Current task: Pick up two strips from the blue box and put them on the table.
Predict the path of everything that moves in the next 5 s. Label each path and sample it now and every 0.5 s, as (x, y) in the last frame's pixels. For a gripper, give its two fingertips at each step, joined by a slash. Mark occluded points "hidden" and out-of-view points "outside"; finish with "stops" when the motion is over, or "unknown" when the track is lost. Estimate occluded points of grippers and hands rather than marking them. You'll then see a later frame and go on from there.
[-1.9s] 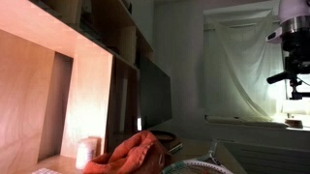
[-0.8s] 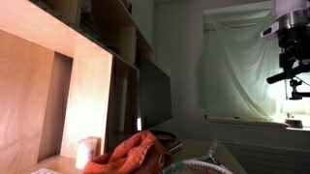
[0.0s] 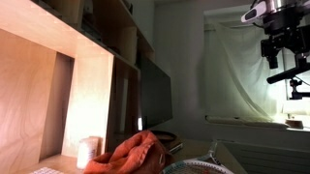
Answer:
gripper: (274, 69)/(301, 68) (273, 74)/outside (260, 72)/(299, 74) (259, 72)/(297, 73) (259, 72)/(298, 73) (252, 68)/(293, 69) (233, 67)/(272, 67) (221, 79)/(260, 82) (214, 97)/(258, 103) (197, 99)/(239, 107) (187, 93)/(223, 101)

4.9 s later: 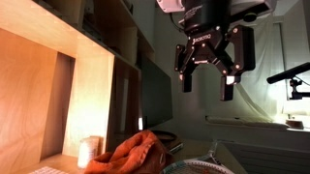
gripper: (187, 93)/(223, 101) (184, 94)/(220, 103) (165, 110)/(201, 132) (197, 121)/(259, 151) (213, 121)/(286, 151) (208, 123)/(280, 154) (197, 139)/outside (188, 161)/outside outside outside outside

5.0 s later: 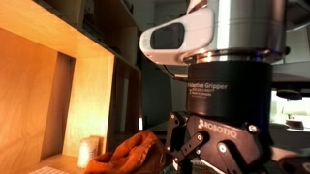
gripper: outside outside outside outside outside outside outside outside outside outside (190, 150)/(191, 151)

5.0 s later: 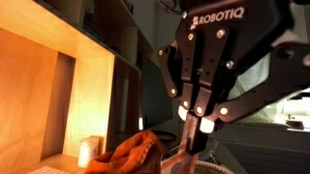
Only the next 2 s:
orange and white strip packet: (178, 171) (177, 157) hidden hidden hidden
gripper: (190, 150)/(191, 151) (189, 132)/(189, 132) (202, 147)/(202, 147) (208, 157)/(208, 157) (202, 151)/(222, 169)

